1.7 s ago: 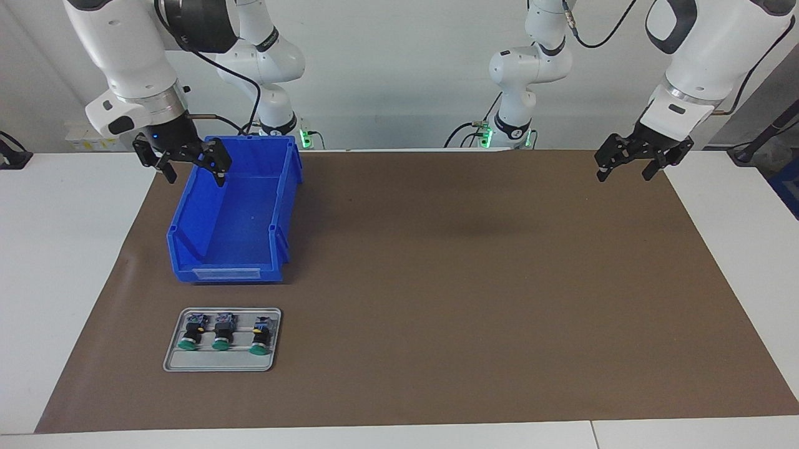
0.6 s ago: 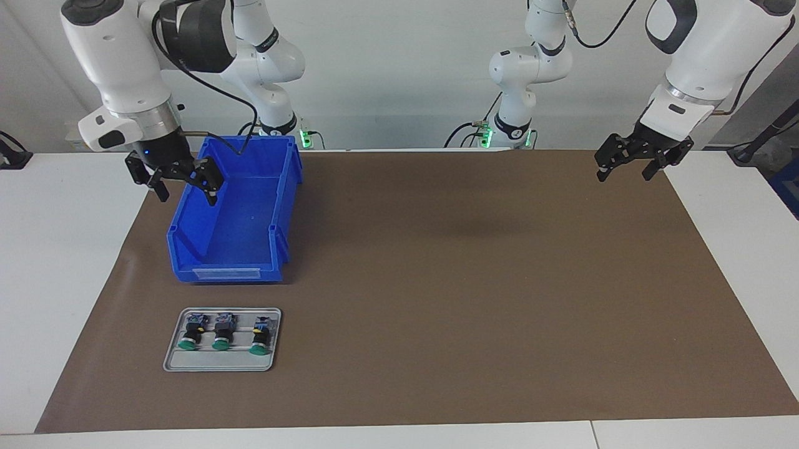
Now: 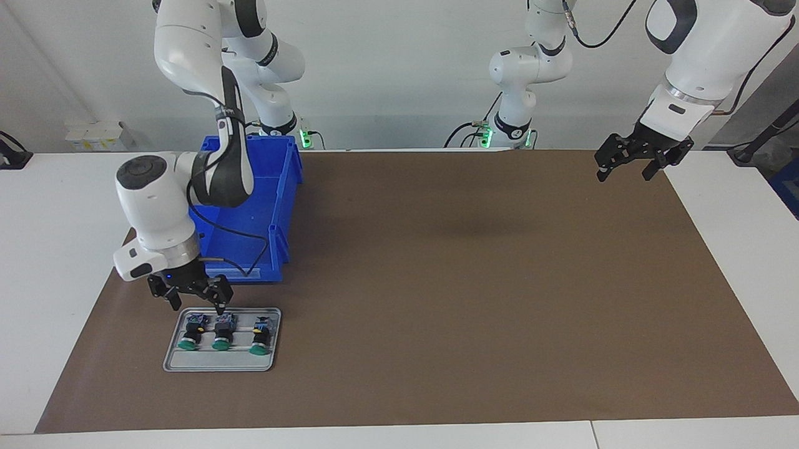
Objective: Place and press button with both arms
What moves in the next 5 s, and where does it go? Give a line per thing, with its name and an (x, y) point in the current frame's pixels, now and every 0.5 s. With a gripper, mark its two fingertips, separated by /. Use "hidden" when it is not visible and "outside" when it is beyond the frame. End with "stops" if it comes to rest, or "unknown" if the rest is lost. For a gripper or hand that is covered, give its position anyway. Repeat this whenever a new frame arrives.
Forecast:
green-capped push button: (223, 332) (223, 332) (223, 332) (225, 334) (222, 334) (248, 321) (341, 288) (409, 257) (427, 256) stops
robot's left gripper: (604, 177)/(646, 176) (604, 177)/(646, 176) (604, 177)/(646, 176) (604, 177)/(646, 176) (604, 177)/(646, 176) (604, 177)/(646, 176) (600, 177)/(643, 176) (573, 175)/(617, 177) (562, 172)/(607, 175) (543, 174)/(588, 179) (489, 196)/(532, 207)
robot's right gripper: (178, 306)/(219, 310) (200, 329)/(238, 330) (207, 331)/(239, 331) (217, 334)/(235, 334) (213, 338)/(229, 339) (234, 318)/(242, 329) (345, 284)/(346, 297) (408, 253)/(409, 264) (428, 250)/(431, 261) (424, 244)/(429, 268) (360, 240)/(373, 266)

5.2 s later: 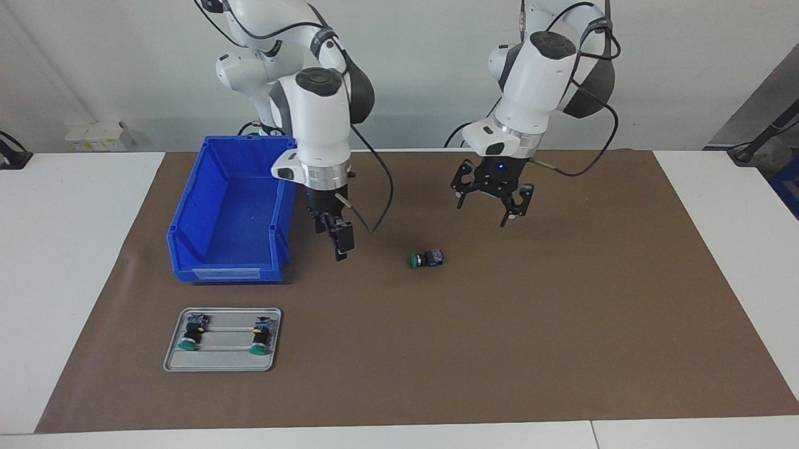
robot's left gripper: (463, 207)/(502, 223) (445, 224)/(470, 249) (420, 241)/(437, 267) (418, 250)/(433, 275) (415, 254)/(430, 280) (415, 255)/(430, 281) (414, 257)/(428, 282) (413, 258)/(426, 281) (414, 260)/(424, 279) (415, 263)/(423, 279) (417, 266)/(423, 278)
robot's right gripper: (322, 233)/(340, 258) (221, 220)/(250, 239) (167, 188)/(209, 199) (171, 186)/(214, 196) (162, 167)/(207, 176) (167, 170)/(212, 176) stops

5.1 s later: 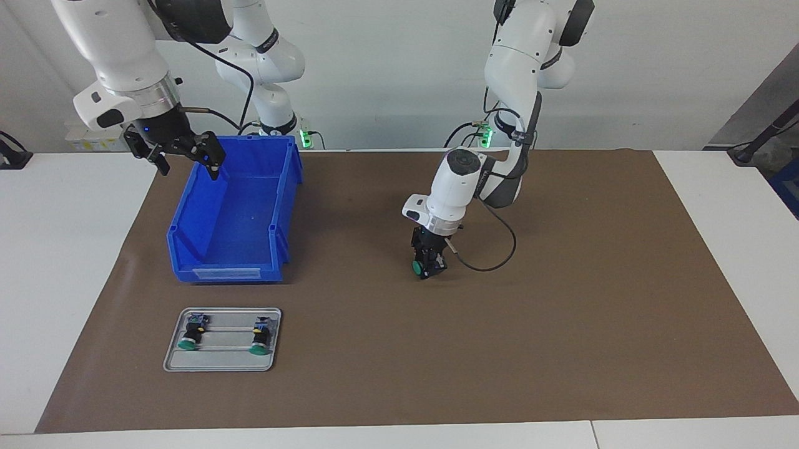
green-capped push button: (428, 264) (428, 266) (430, 267) (432, 273) (444, 283) (483, 272) (515, 254) (512, 243) (506, 235) (499, 232) (502, 227)
robot's left gripper: (417, 267)/(423, 278) (418, 269)/(423, 278) (418, 270)/(424, 279) (419, 277)/(427, 287) (431, 287)/(442, 296) (470, 272)/(481, 283) (506, 253)/(515, 265) (504, 241)/(512, 254) (495, 230)/(502, 243) (483, 229)/(489, 241) (494, 226)/(500, 238)

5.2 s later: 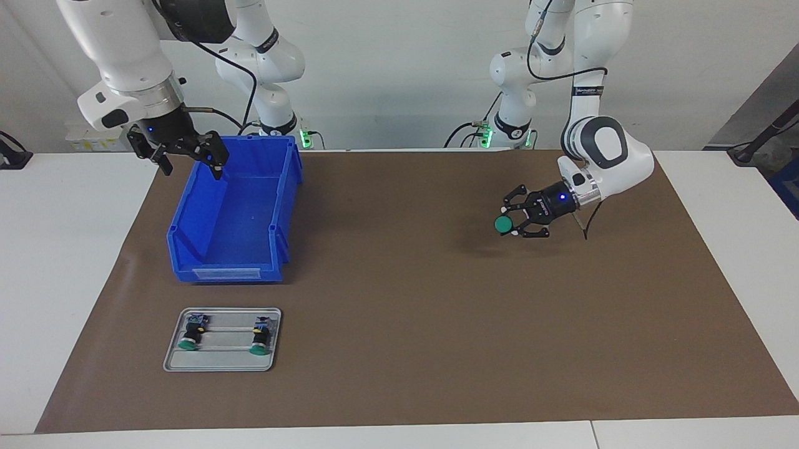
green-capped push button: (507, 224) (505, 223) (500, 222) (485, 226) (471, 235) (461, 241) (452, 247) (448, 251) stops
robot's left gripper: (496, 223)/(502, 235) (495, 222)/(501, 233) (491, 220)/(497, 233) (471, 220)/(477, 233) (460, 235)/(466, 248) (449, 239)/(455, 251) (442, 244)/(447, 256) (438, 247)/(443, 258) stops

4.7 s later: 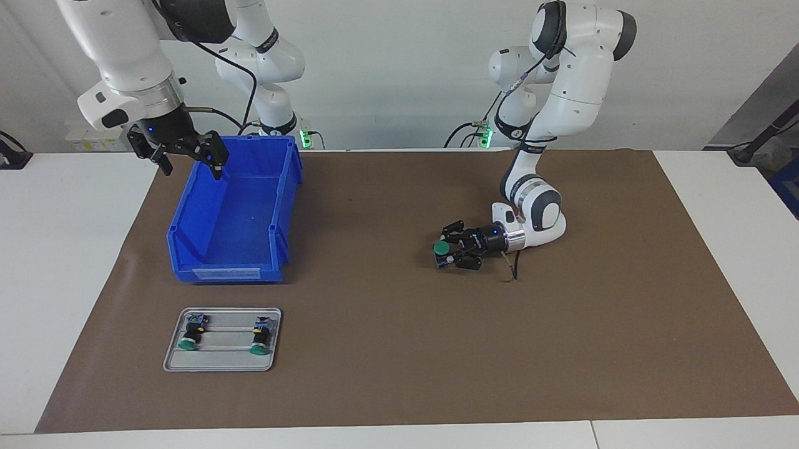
robot's left gripper: (434, 249)/(438, 260) (434, 249)/(438, 260) (433, 249)/(438, 260) (433, 249)/(438, 260) (433, 251)/(437, 261) (432, 251)/(437, 262) (432, 249)/(439, 266) (433, 242)/(446, 271) (439, 249)/(453, 280) (447, 236)/(459, 271) (463, 216)/(477, 254)

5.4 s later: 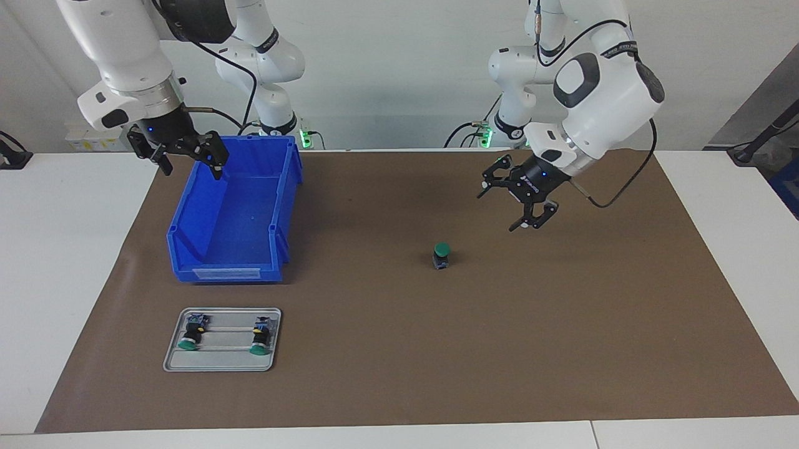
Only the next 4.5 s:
robot's left gripper: (481, 198)/(511, 228) (483, 190)/(519, 207) (452, 193)/(479, 199) (451, 228)/(451, 228) (446, 243)/(446, 243) (445, 247)/(446, 247) (443, 252)/(444, 253) (445, 253)/(445, 253) (490, 247)/(490, 247) (567, 213)/(567, 213)

